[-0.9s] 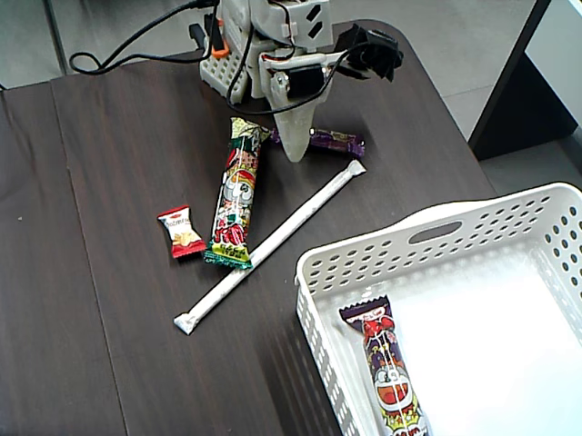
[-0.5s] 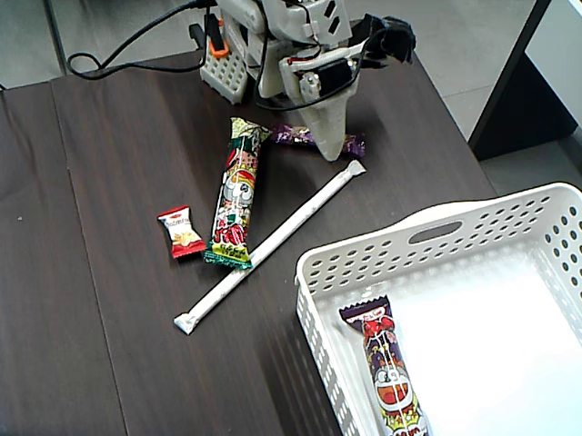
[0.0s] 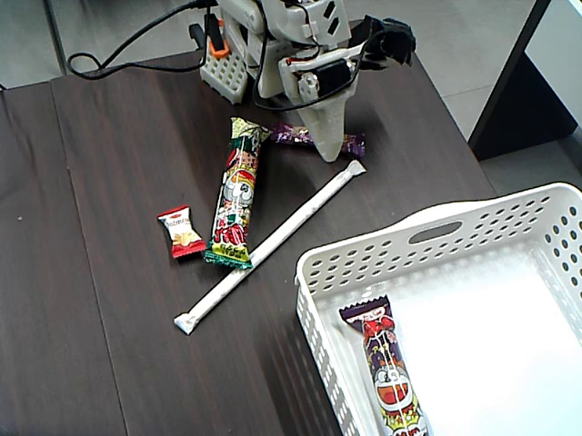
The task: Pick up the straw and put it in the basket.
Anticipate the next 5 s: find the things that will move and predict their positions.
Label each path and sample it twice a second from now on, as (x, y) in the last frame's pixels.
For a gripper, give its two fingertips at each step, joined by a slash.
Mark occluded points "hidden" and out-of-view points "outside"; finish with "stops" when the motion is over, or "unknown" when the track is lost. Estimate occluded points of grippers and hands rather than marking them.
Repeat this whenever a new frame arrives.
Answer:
white paper-wrapped straw: (271, 244) (271, 244) (271, 244) (271, 244) (271, 244) (271, 244) (271, 244) (271, 244) (271, 244) (270, 243) (280, 198)
white robot gripper: (330, 162)/(327, 158) (321, 138)/(319, 134) (314, 152)/(318, 153) (302, 173)/(312, 179) (286, 195)/(324, 217) (281, 211)/(348, 241) (274, 221)/(340, 249) (267, 223)/(330, 251) (271, 228)/(302, 253) (275, 231)/(285, 240) (286, 187)/(295, 194)

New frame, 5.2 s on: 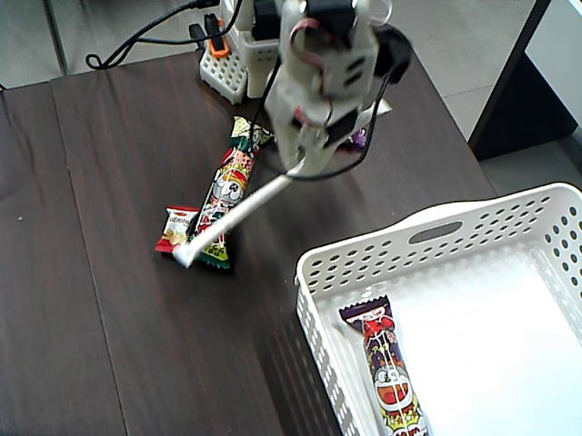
white paper-wrapped straw: (284, 181) (386, 155) (501, 219) (545, 283) (525, 314) (500, 374) (502, 373) stops
white robot gripper: (291, 170)/(299, 176) (404, 154)/(400, 151) (519, 213)/(512, 210) (568, 272)/(556, 271) (556, 286)/(532, 296) (537, 274)/(499, 293) (460, 232)/(435, 243) (383, 189)/(371, 192) (319, 156)/(317, 153) (307, 162)/(306, 158) (307, 162)/(306, 158)

